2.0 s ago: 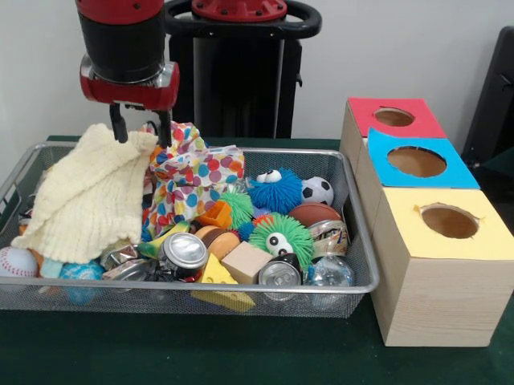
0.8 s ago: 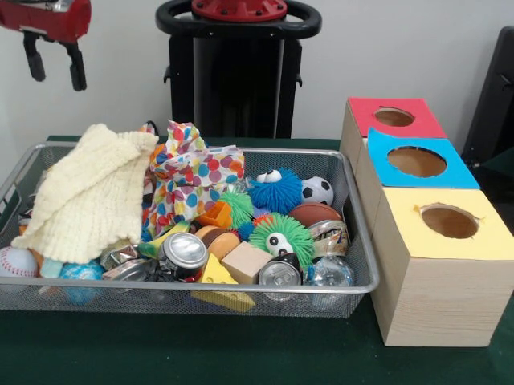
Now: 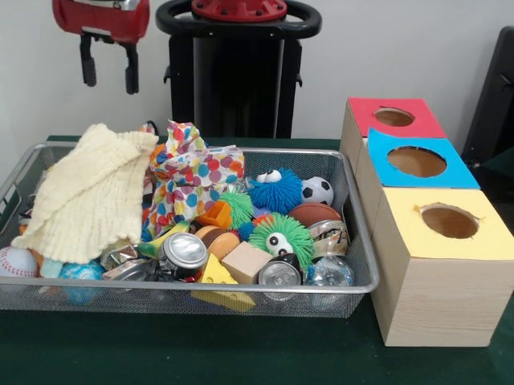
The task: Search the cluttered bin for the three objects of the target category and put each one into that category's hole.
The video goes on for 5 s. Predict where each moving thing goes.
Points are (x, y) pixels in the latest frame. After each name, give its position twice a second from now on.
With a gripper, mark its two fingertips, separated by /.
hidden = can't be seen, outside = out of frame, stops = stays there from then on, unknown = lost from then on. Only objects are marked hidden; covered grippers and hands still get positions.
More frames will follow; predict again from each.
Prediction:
gripper: (120, 89)/(89, 84) (148, 95)/(118, 91) (170, 127)/(139, 124) (190, 160)/(159, 158) (191, 165)/(161, 163) (211, 173)/(180, 171) (235, 177)/(204, 175) (235, 182)/(220, 182) (243, 185)/(243, 185) (254, 190)/(254, 190) (244, 204)/(244, 204)

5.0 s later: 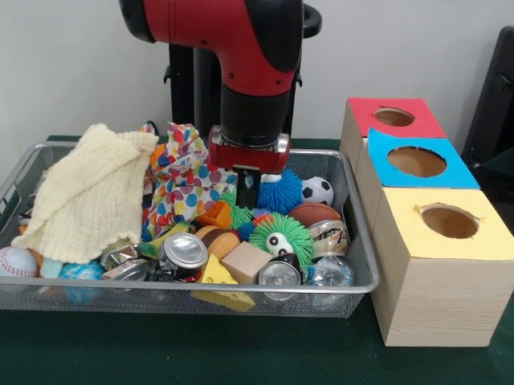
polka-dot wrapping paper: (190, 178) (189, 180) (188, 183) (188, 183) (186, 183) (186, 183) (184, 183) (182, 185) (179, 187) stops
orange toy brick: (210, 215) (211, 215) (214, 217) (214, 217) (213, 218) (212, 218) (210, 219) (207, 220) (204, 221) stops
green spiky ball: (233, 209) (232, 209) (234, 213) (234, 214) (233, 216) (232, 216) (230, 216) (228, 217) (225, 217) stops
crushed black soda can: (181, 260) (181, 260) (181, 260) (181, 260) (181, 260) (181, 260) (181, 260) (179, 260) (172, 261) stops
gripper: (242, 208)/(242, 208) (244, 219)/(244, 219) (249, 230)/(249, 230) (249, 238)/(249, 238) (248, 238)/(248, 238) (248, 239)/(248, 239) (248, 239)/(248, 239) (247, 238)/(247, 238) (246, 237)/(246, 237) stops

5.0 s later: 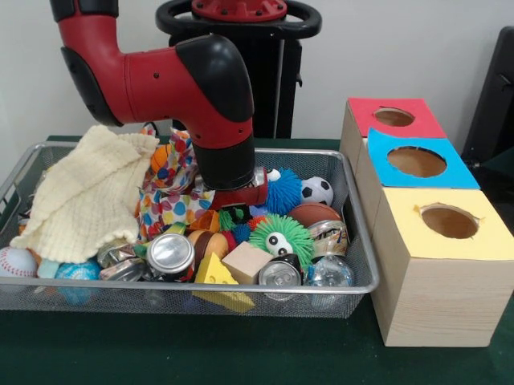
cream knitted cloth: (88, 195) (88, 195) (87, 195) (86, 196) (84, 197) (84, 197) (82, 197) (80, 198) (77, 201) (73, 203) (71, 204)
orange toy brick: (200, 221) (199, 221) (199, 221) (197, 221) (196, 221) (195, 220) (195, 219) (193, 218) (189, 217) stops
green spiky ball: (222, 217) (221, 216) (220, 215) (217, 214) (214, 212) (211, 210) (206, 208) (197, 206) (189, 204) (182, 203) (179, 202)
gripper: (242, 236)/(242, 236) (241, 235)/(241, 235) (240, 235)/(240, 235) (237, 235)/(237, 235) (230, 233)/(230, 233) (222, 232)/(222, 232) (208, 231)/(208, 231) (189, 233)/(189, 233) (177, 234)/(177, 234) (159, 237)/(159, 237) (158, 237)/(158, 237)

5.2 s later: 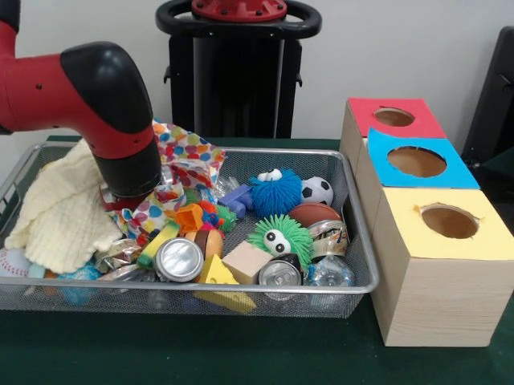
polka-dot wrapping paper: (169, 180) (170, 180) (178, 180) (182, 180) stops
orange toy brick: (185, 217) (192, 217) (205, 220) (220, 223) (230, 222) stops
gripper: (158, 237)/(158, 237) (160, 236)/(160, 236) (173, 224)/(173, 224) (248, 179)/(248, 179) (337, 152)/(337, 152) (351, 194)/(351, 194) (333, 194)/(333, 194) (303, 178)/(303, 178) (287, 169)/(287, 169) (284, 166)/(284, 166) (265, 146)/(265, 146)

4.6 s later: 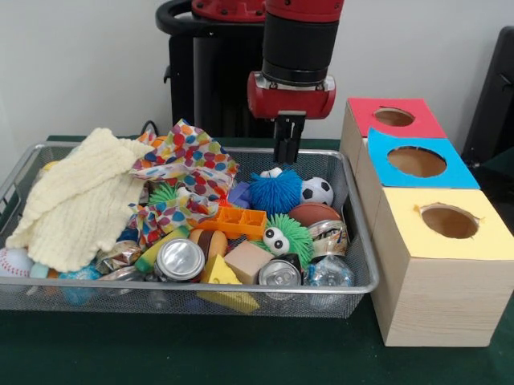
gripper: (283, 164)/(283, 164) (258, 142)/(258, 142) (206, 129)/(205, 129) (166, 126)/(128, 120) (124, 141)/(86, 133) (132, 174)/(97, 168) (138, 192)/(104, 187) (151, 202)/(119, 199) (162, 212)/(131, 210) (151, 216)/(151, 216) (168, 203)/(168, 203)

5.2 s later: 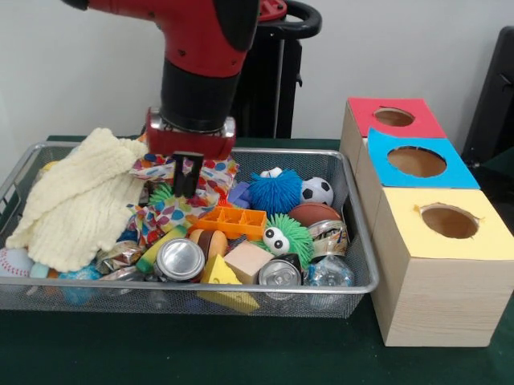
cream knitted cloth: (79, 200) (79, 200) (79, 200) (79, 200) (79, 200) (79, 200) (79, 202) (78, 212) (79, 213) (103, 211) (161, 198)
polka-dot wrapping paper: (183, 179) (183, 179) (183, 179) (183, 179) (183, 179) (183, 179) (183, 179) (184, 180) (184, 180) (190, 179) (206, 183)
crushed black soda can: (179, 264) (179, 264) (179, 264) (179, 264) (179, 264) (179, 264) (179, 264) (179, 264) (179, 264) (179, 264) (198, 263)
light blue cloth: (59, 229) (59, 229) (59, 229) (59, 229) (59, 229) (59, 229) (59, 229) (59, 233) (60, 233) (82, 217) (131, 206)
gripper: (178, 196)/(178, 196) (245, 165)/(227, 164) (241, 161)/(211, 159) (179, 147)/(146, 143) (120, 134)/(87, 127) (72, 157)/(39, 150) (76, 206)/(45, 202) (91, 241)/(61, 239) (73, 243)/(72, 243) (107, 222)/(106, 222) (185, 197)/(183, 197)

